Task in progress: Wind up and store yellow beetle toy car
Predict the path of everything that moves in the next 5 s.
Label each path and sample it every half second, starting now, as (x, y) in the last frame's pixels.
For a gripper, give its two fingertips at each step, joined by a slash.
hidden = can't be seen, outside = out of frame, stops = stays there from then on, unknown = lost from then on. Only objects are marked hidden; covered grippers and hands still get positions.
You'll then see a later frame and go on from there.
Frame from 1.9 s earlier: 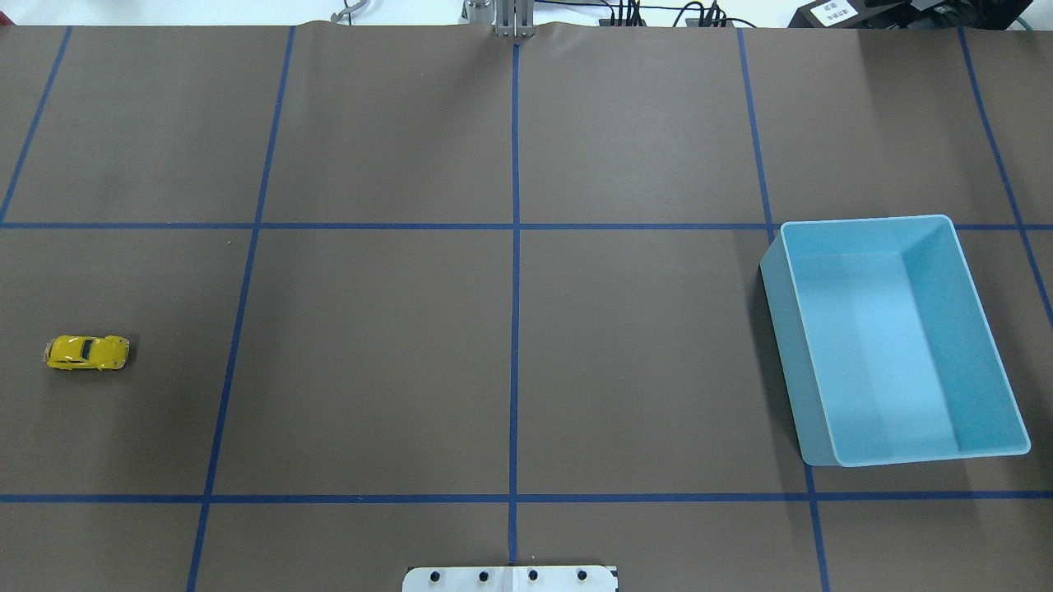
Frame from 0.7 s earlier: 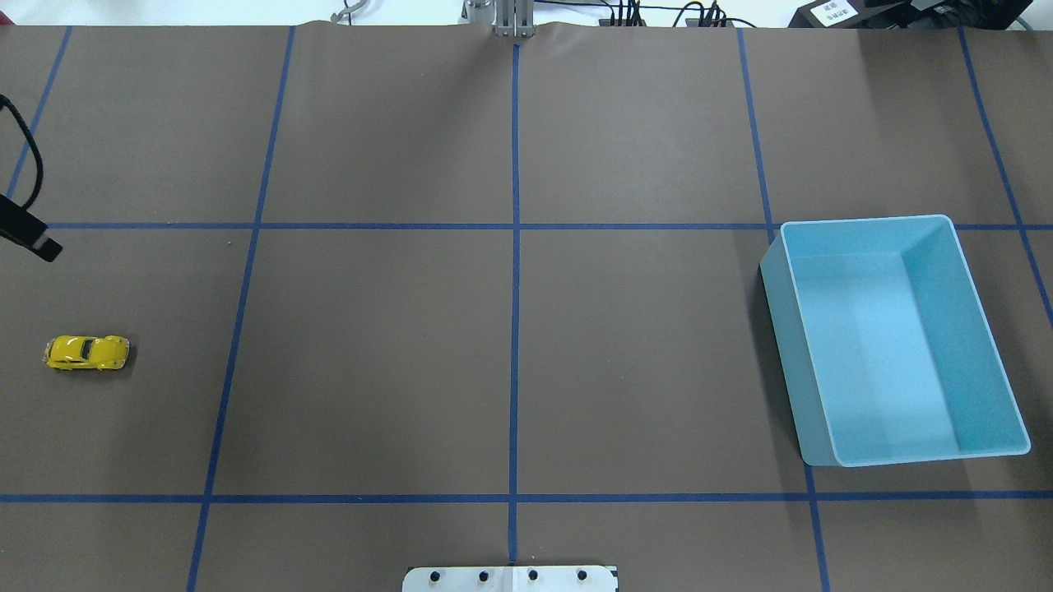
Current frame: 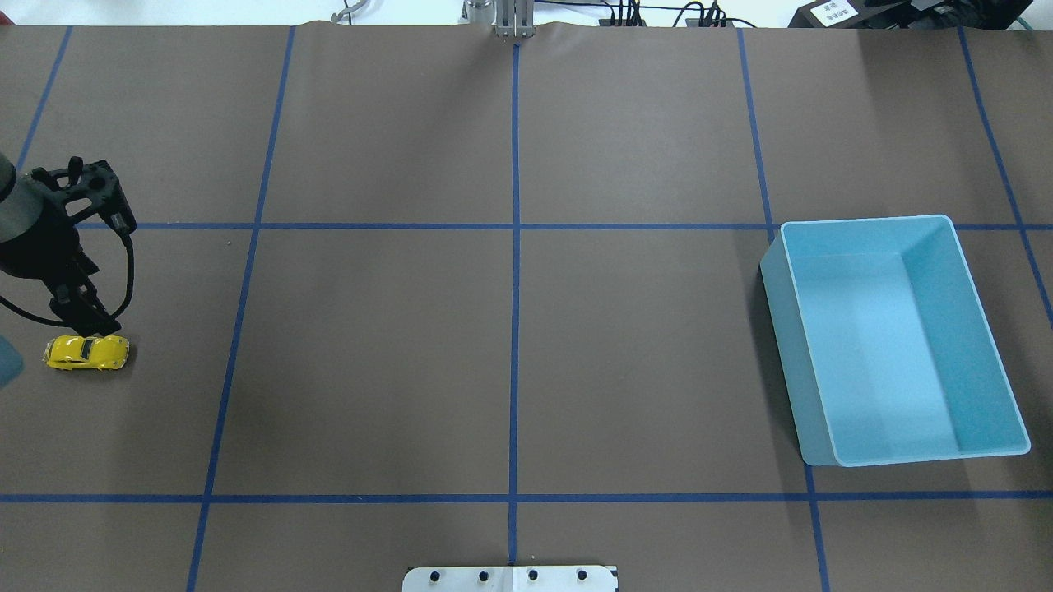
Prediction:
robot's left gripper: (93, 276)/(113, 329) (96, 295)/(100, 356) (101, 313)/(93, 377) (100, 320)/(84, 384) (91, 332)/(72, 394) (95, 334)/(74, 395) (94, 329)/(74, 389) (104, 328)/(84, 387) (105, 331)/(87, 385) (106, 339)/(95, 371) (163, 317)/(154, 350)

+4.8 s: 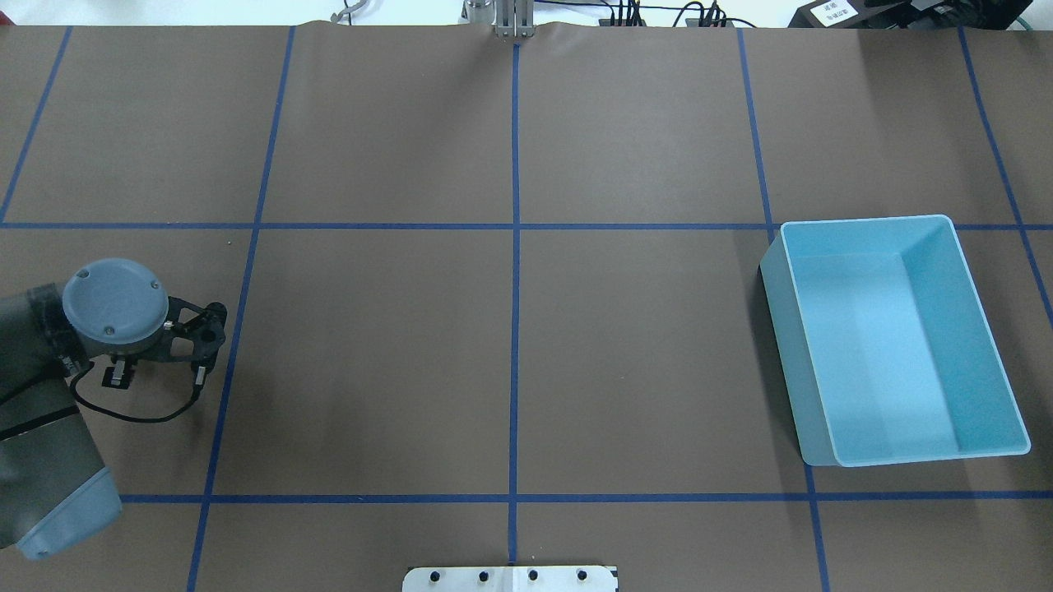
yellow beetle toy car: hidden (192, 337) (194, 334) (194, 331) (185, 329) (174, 332) (159, 340) (148, 345) (136, 350) (123, 355) (110, 360)
robot's left gripper: (137, 325)/(127, 358) (205, 318)/(199, 350) (217, 317)/(213, 349) (206, 314)/(203, 346) (200, 311)/(197, 342) (190, 314)/(186, 345) (175, 323)/(172, 355) (167, 330)/(163, 361) (154, 333)/(151, 364) (142, 339)/(138, 370) (130, 343)/(126, 375)

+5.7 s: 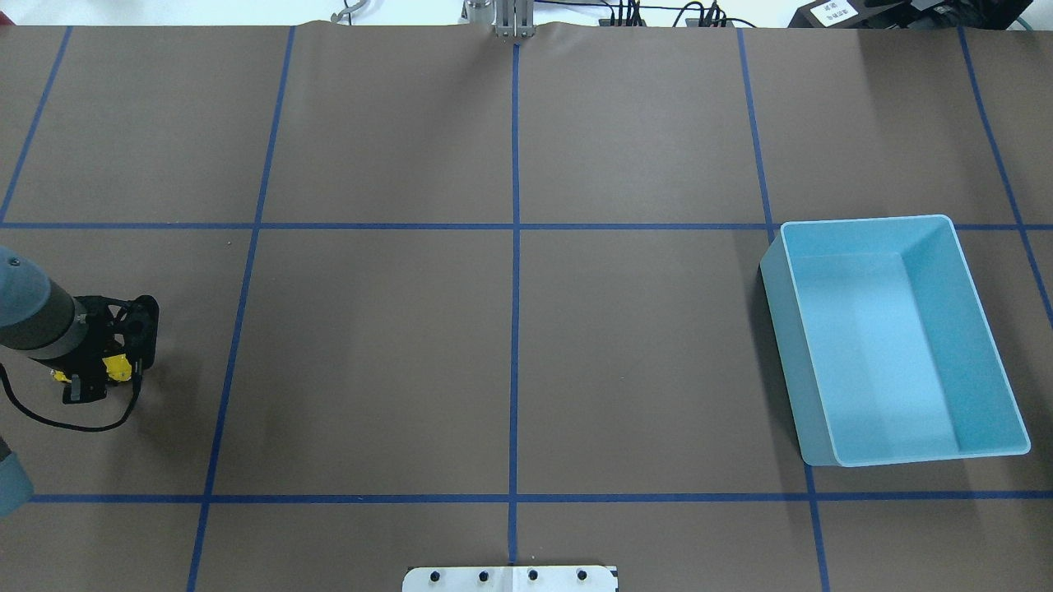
yellow beetle toy car: (92, 368) (82, 374) (74, 378) (68, 381) (65, 383) (79, 383) (241, 383) (482, 387) (682, 389) (739, 390) (739, 390)
robot's left gripper: (114, 350)/(110, 382) (105, 356)/(100, 388) (98, 359)/(93, 391) (92, 363)/(87, 395) (85, 367)/(80, 399) (83, 360)/(77, 402) (84, 352)/(74, 412) (80, 347)/(71, 407) (62, 331)/(57, 391) (36, 308)/(38, 367) (8, 257)/(39, 307)

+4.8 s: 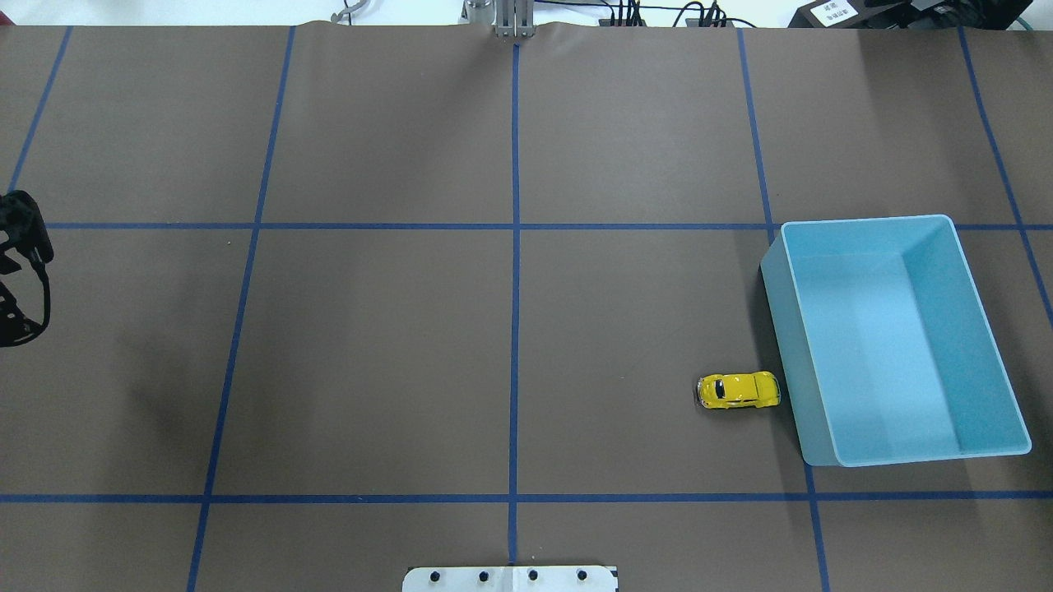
robot's left gripper: (15, 273)/(33, 328) outside/(38, 272) outside outside outside outside outside outside outside outside outside
robot's right gripper: outside (1001, 227)/(1051, 208) (880, 215)/(919, 181) (745, 326)/(768, 274) (738, 420)/(740, 353) (769, 396)/(753, 333) (758, 385)/(742, 325) (756, 395)/(742, 335) (760, 396)/(746, 336) (759, 399)/(745, 341) (757, 397)/(746, 352)

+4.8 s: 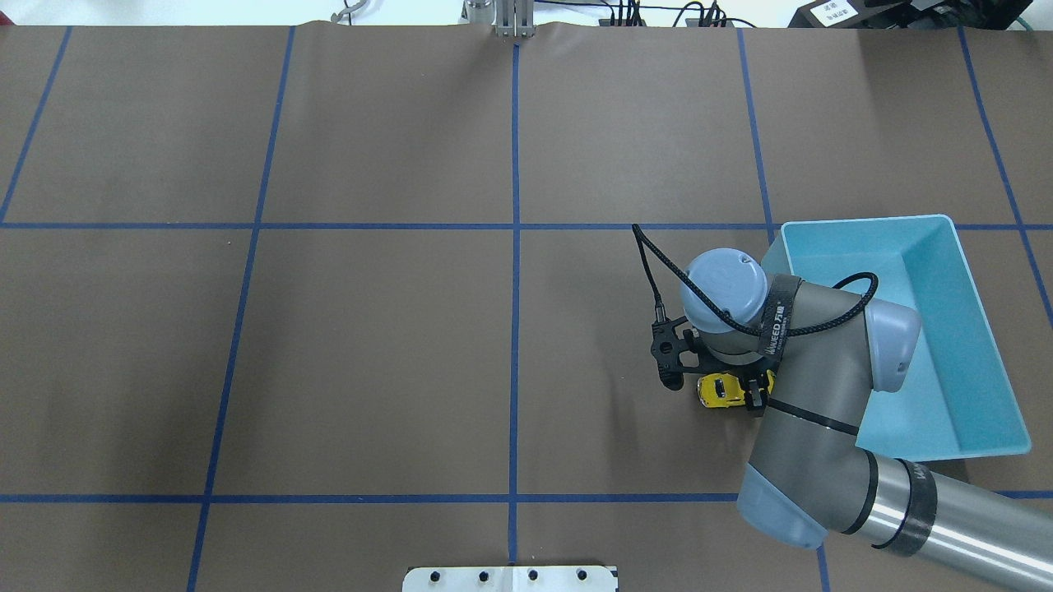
yellow beetle toy car: (737, 390) (732, 388) (730, 387) (730, 389) (741, 373) (765, 334) (803, 333) (845, 345) (877, 416) (884, 438) (884, 437)
robot's right gripper: (759, 399)/(746, 346) (752, 395)/(743, 358) (749, 396)/(741, 363) (748, 403)/(741, 373) (747, 401)/(740, 373) (775, 358)/(768, 327) (856, 306)/(844, 276) (907, 326)/(892, 295) (952, 286)/(937, 224) outside outside

